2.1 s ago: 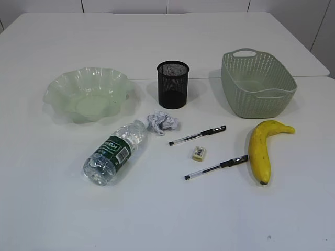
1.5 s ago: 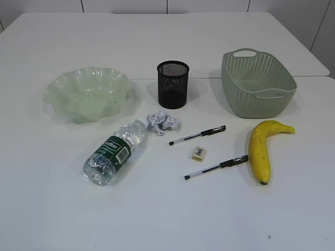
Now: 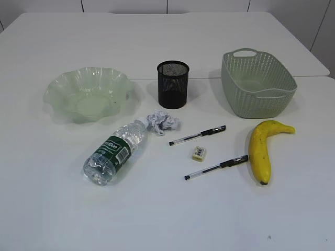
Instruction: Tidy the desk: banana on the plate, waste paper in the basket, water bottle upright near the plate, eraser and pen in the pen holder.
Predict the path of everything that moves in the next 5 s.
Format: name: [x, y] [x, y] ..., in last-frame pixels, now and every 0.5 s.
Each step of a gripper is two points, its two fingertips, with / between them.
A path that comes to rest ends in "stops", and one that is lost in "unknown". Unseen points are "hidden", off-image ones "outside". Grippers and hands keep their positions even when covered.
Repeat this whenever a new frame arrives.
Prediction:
robot's right gripper: outside outside outside outside [323, 113]/outside [290, 102]/[323, 114] [285, 82]/[316, 94] [270, 102]/[299, 113] [257, 104]/[283, 116] [256, 124]/[283, 136] [252, 130]/[277, 143]

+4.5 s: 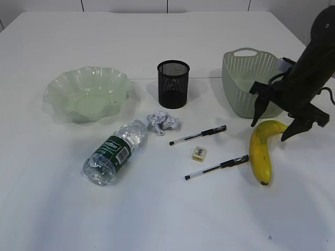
yellow banana: [263, 147] [263, 147] [263, 147] [263, 147] [263, 147] [263, 147] [263, 147] [264, 146] [266, 145] [272, 148] [278, 152]
robot's right gripper: [256, 124]/[283, 137] [252, 130]/[277, 143] [250, 128]/[274, 141] [250, 129]/[274, 142] [250, 126]/[273, 139] [254, 129]/[278, 141] [254, 132]/[278, 144] [254, 132]/[278, 143] [258, 131]/[272, 138] [260, 131]/[271, 136] [263, 134]/[275, 139]

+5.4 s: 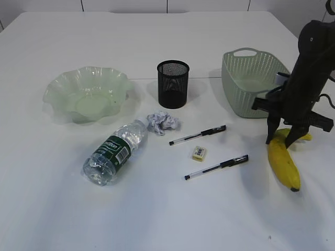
yellow banana: [284, 155] [299, 131] [313, 107] [293, 74] [251, 35] [215, 8] [208, 3] [186, 1] [162, 0] [154, 1] [148, 1]
robot's right gripper: [272, 142]/[286, 146] [288, 123]/[302, 126] [302, 94]/[317, 98] [287, 54]/[301, 58] [243, 9]/[253, 16] outside outside outside outside outside outside

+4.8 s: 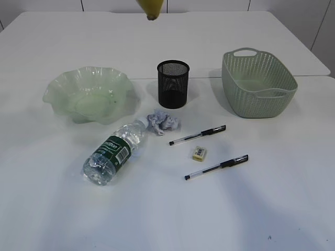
yellow banana: [150, 1] [145, 2] [146, 1] [145, 1] [133, 0] [114, 0] hidden hidden hidden hidden hidden

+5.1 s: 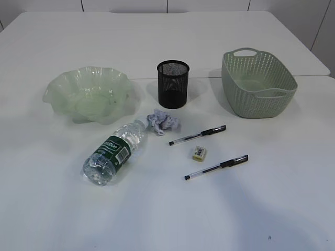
yellow banana: hidden hidden [108, 0] [108, 0] [102, 0] [94, 0] [71, 1] [43, 1] [38, 6] [60, 30] [77, 62]
robot's left gripper: outside outside outside outside outside outside outside outside outside [62, 31]/[73, 31] [83, 75]/[91, 74]

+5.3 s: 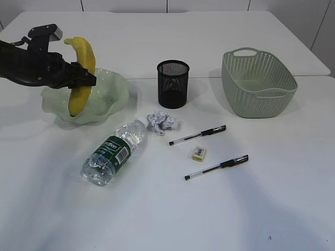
yellow banana: [83, 74] [83, 74] [92, 89] [101, 98] [106, 98] stops
pale green wavy plate: [85, 96] [85, 96] [84, 97] [87, 98] [91, 99] stops
robot's left gripper: [85, 79]/[94, 78] [84, 79]/[93, 78] [82, 79]/[92, 78] [81, 78]/[92, 77] [79, 63]/[90, 61] [71, 20]/[83, 19] outside outside outside outside outside
robot's right gripper: outside outside outside outside [174, 2]/[195, 8] [177, 50]/[195, 51] [193, 74]/[209, 67] [177, 111]/[190, 100] [180, 109]/[191, 94] [178, 118]/[187, 101] [174, 121]/[181, 103]

